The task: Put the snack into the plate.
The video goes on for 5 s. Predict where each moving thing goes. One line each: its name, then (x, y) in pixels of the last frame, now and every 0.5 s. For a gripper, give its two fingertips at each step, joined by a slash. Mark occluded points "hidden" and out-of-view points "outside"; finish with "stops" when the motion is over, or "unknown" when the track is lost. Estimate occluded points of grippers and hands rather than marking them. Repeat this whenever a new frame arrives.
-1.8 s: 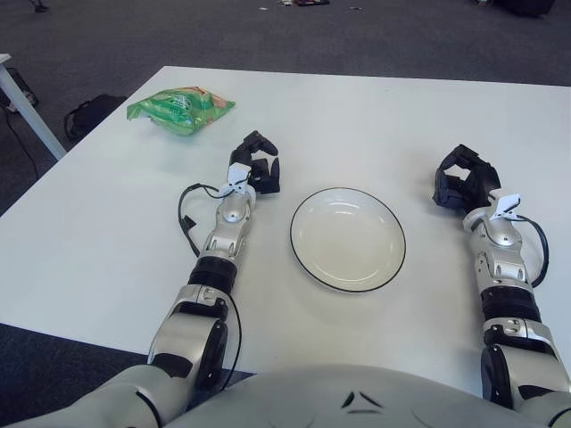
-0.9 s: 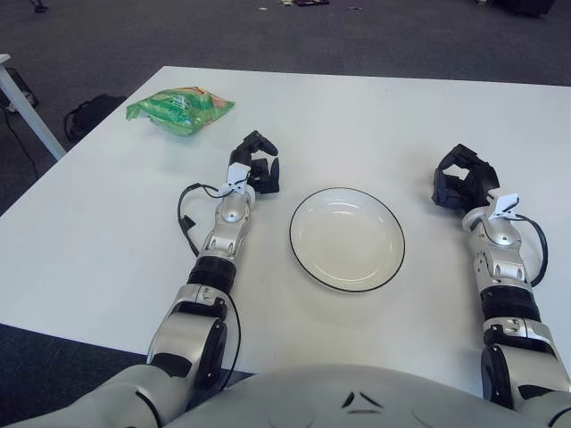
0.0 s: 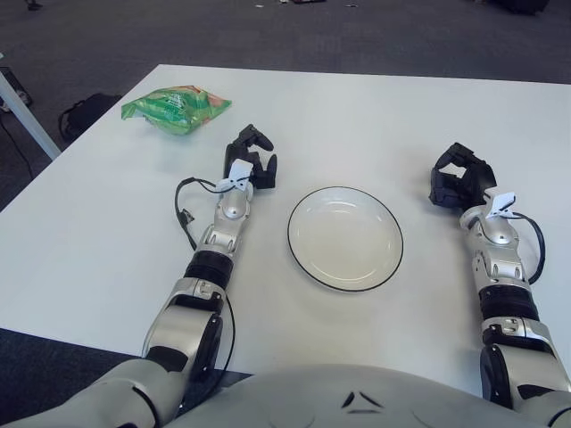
left gripper: (275, 155)/(272, 149) (264, 149)/(259, 140) (255, 132)/(247, 122) (247, 98)/(237, 86) (242, 79)/(231, 65) (235, 73)/(224, 57) (210, 84)/(204, 66) (183, 95)/(181, 69) (170, 102)/(167, 72) (174, 123)/(164, 88) (188, 132)/(172, 99)

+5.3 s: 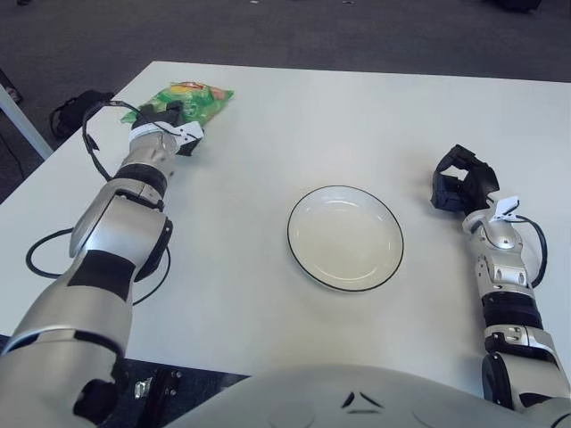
green chip bag: (180, 106) (200, 107) (219, 108) (232, 110) stops
left gripper: (198, 134)/(178, 103) (210, 139)/(205, 109) (222, 144)/(231, 114) (228, 156)/(251, 126) (224, 175)/(259, 145) (225, 173)/(259, 140) (238, 147)/(259, 103) (249, 134)/(260, 84) (255, 121)/(258, 74) (259, 117)/(259, 76) (248, 128)/(247, 93)

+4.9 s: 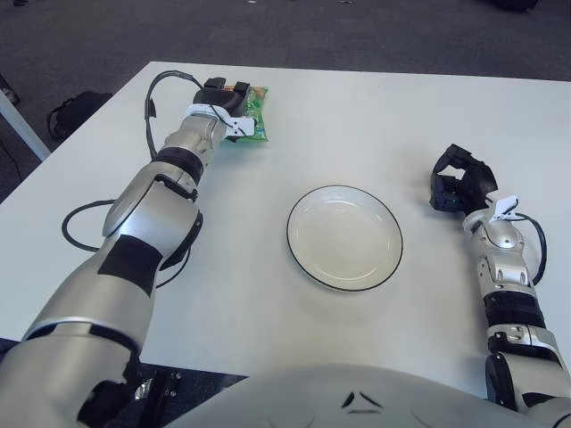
green chip bag: (233, 112) (230, 112) (227, 112) (248, 129) (262, 155) (258, 173) (253, 171) stops
left gripper: (248, 128)/(247, 91) (247, 129)/(244, 99) (245, 130)/(242, 108) (248, 150)/(263, 126) (238, 187)/(271, 158) (225, 211)/(265, 178) (226, 211)/(262, 176) (237, 208)/(265, 162) (247, 200)/(266, 145) (252, 191)/(264, 130) (257, 182)/(262, 115)

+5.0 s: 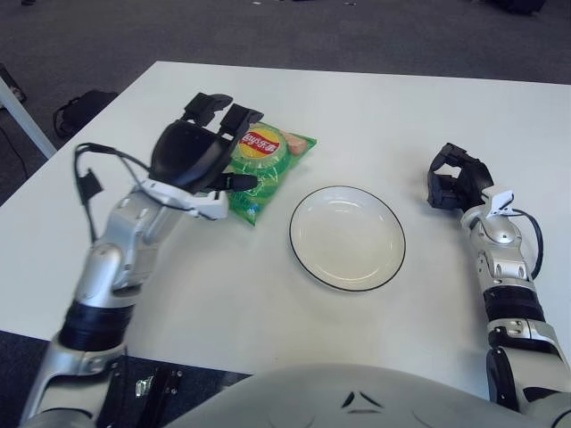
green chip bag: (250, 170) (250, 170) (250, 170) (250, 170) (250, 170) (245, 169) (237, 165) (224, 158) (214, 153) (209, 150) (206, 149)
left gripper: (257, 182)/(262, 115) (273, 159)/(263, 91) (281, 152)/(262, 89) (286, 157)/(267, 101) (290, 171)/(270, 114) (287, 177)/(264, 125) (284, 168)/(256, 122) (274, 160)/(241, 115) (263, 154)/(232, 112) (256, 152)/(228, 112) (248, 151)/(228, 112)

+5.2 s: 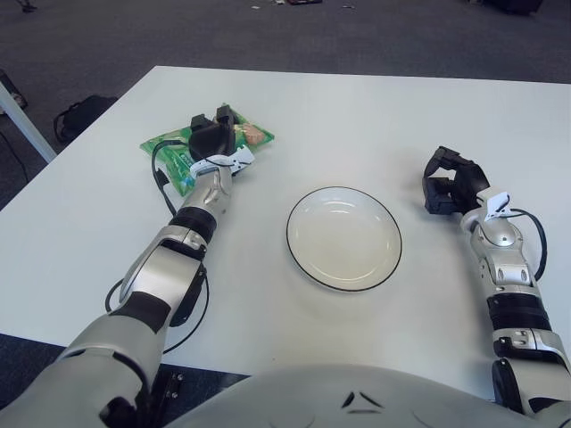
green chip bag: (206, 149) (213, 146) (224, 145) (237, 147) (240, 150) (240, 150) (240, 150) (240, 150) (243, 146) (244, 141) (244, 139)
left gripper: (245, 151)/(228, 111) (250, 151)/(241, 119) (258, 148)/(258, 122) (270, 139)/(275, 115) (279, 137)/(287, 112) (275, 143)/(283, 119) (258, 151)/(267, 120) (249, 157)/(253, 114) (255, 160)/(245, 117) (256, 157)/(240, 117) (255, 153)/(239, 115)

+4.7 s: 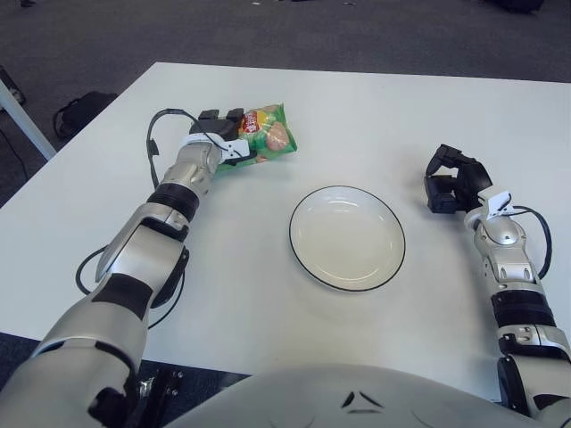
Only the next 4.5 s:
green chip bag: (244, 139) (244, 138) (247, 136) (267, 125) (302, 130) (337, 135) (353, 179) (366, 234) (360, 239) (363, 242)
left gripper: (255, 154)/(239, 116) (254, 152)/(239, 115) (252, 152)/(244, 111) (269, 141)/(265, 96) (294, 149)/(300, 95) (320, 156)/(335, 95) (329, 190)/(360, 139) (334, 230)/(384, 195) (330, 239)/(377, 203) (330, 255)/(384, 213)

